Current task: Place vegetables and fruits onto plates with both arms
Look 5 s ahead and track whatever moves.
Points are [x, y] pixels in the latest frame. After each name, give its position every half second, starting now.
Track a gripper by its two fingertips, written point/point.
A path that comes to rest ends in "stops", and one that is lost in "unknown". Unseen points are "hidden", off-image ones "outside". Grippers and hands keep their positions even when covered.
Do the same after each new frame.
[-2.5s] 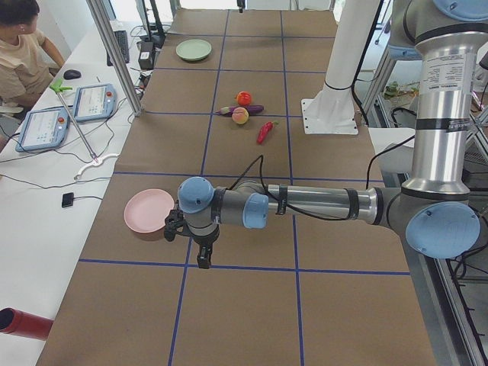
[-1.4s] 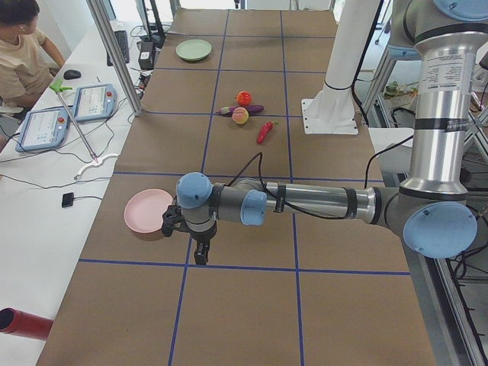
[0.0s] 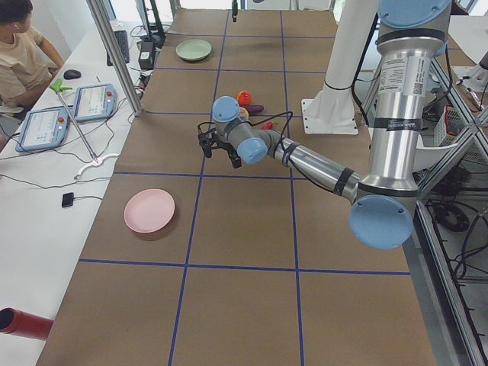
red chili pepper: [265, 131] [265, 131] [265, 131] [264, 132] [261, 131] [257, 129] [253, 127] [244, 127] [233, 127] [223, 127] [212, 129]
robot's left gripper: [234, 166]/[227, 147] [255, 142]/[243, 128] [266, 132]/[253, 121] [268, 131]/[254, 123] [271, 133]/[257, 126] [270, 132]/[260, 127] [263, 127]/[258, 125] [241, 125]/[236, 121] [229, 127]/[224, 123] [228, 127]/[224, 123] [224, 126]/[220, 122]
robot's right gripper: [235, 23]/[234, 19] [230, 39]/[231, 36] [227, 57]/[230, 53] [230, 66]/[234, 61] [231, 68]/[236, 64] [232, 68]/[236, 64] [235, 70]/[239, 66] [242, 83]/[247, 78] [246, 93]/[251, 88] [243, 97]/[248, 91] [241, 99]/[246, 93]

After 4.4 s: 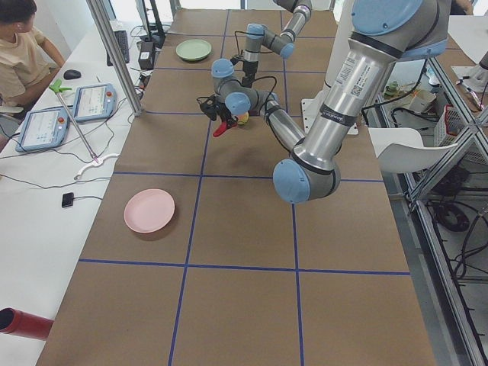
red chili pepper: [223, 127] [215, 129] [202, 130] [181, 158] [166, 178] [154, 192] [143, 207] stops
round red fruit: hidden hidden hidden [228, 84] [221, 75] [209, 61] [197, 46] [195, 43] [194, 42] stops
robot's left gripper: [228, 127]/[224, 123] [227, 126]/[222, 122] [207, 130]/[204, 125] [185, 156]/[183, 150] [162, 185]/[160, 179] [143, 201]/[141, 196] [137, 196]/[132, 183] [140, 171]/[134, 155] [170, 136]/[160, 123] [202, 109]/[190, 99] [219, 104]/[211, 93]
robot's right gripper: [244, 96]/[249, 90] [241, 98]/[246, 93] [241, 99]/[246, 95] [233, 92]/[238, 89] [212, 68]/[218, 66] [198, 52]/[204, 48] [193, 47]/[198, 42] [191, 41]/[196, 35] [191, 40]/[197, 33] [188, 38]/[194, 31] [186, 36]/[192, 31]

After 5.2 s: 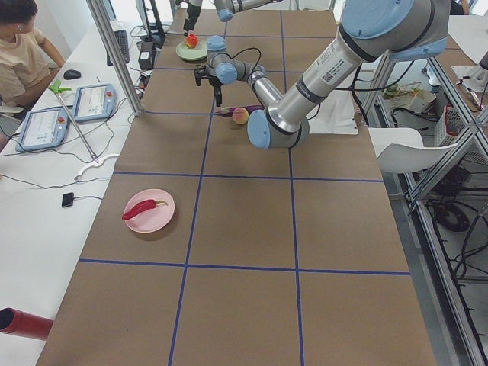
purple eggplant: [241, 110] [241, 110] [242, 108] [244, 101] [242, 99] [229, 105] [215, 112] [202, 121] [187, 136] [172, 151] [159, 166]
robot's left gripper: [218, 106]/[216, 93] [226, 111]/[227, 98] [229, 115]/[230, 103] [233, 112]/[233, 107] [234, 95]/[234, 91] [218, 89]/[218, 84] [211, 107]/[210, 101] [193, 128]/[192, 122] [173, 154]/[172, 148] [158, 163]/[156, 157] [148, 171]/[147, 165]
robot's right gripper: [186, 36]/[192, 31] [186, 37]/[192, 32] [183, 40]/[190, 35] [184, 45]/[192, 41] [191, 56]/[199, 53] [206, 74]/[212, 70] [226, 93]/[232, 88] [235, 104]/[242, 100] [236, 112]/[244, 107] [235, 117]/[244, 113] [237, 119]/[244, 114]

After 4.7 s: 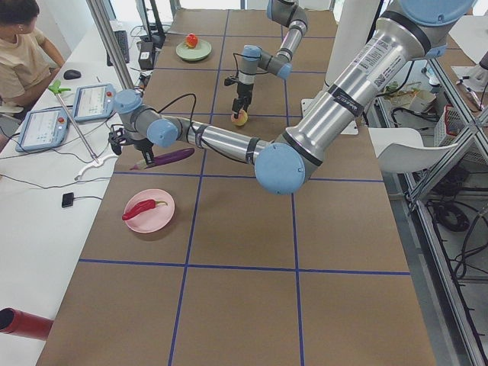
purple eggplant: [165, 159] [154, 172] [152, 191] [150, 211] [148, 223] [147, 217] stops
yellow-pink peach: [239, 117] [239, 117] [221, 92] [202, 67] [189, 47] [192, 44] [195, 47] stops
robot's left gripper: [153, 166]/[151, 160] [143, 178]/[141, 173] [135, 200]/[133, 194] [132, 216]/[131, 209] [126, 217]/[124, 200] [125, 177]/[122, 161] [135, 152]/[130, 136] [175, 144]/[171, 125] [205, 151]/[204, 131] [221, 190]/[227, 169] [224, 207]/[231, 185]
robot's right gripper: [236, 118]/[244, 114] [237, 119]/[244, 114] [214, 96]/[223, 93] [190, 62]/[198, 59] [186, 47]/[193, 43] [189, 46]/[196, 40] [193, 46]/[200, 39] [197, 37]/[203, 32] [215, 28]/[220, 24] [230, 16]/[233, 13] [241, 12]/[242, 8]

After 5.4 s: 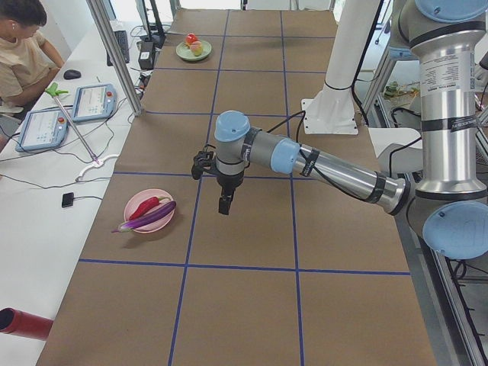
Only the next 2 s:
robot's left gripper: [225, 213]/[232, 191] [230, 224]/[236, 201] [234, 226]/[239, 202] [228, 221]/[234, 197] [228, 221]/[234, 197]

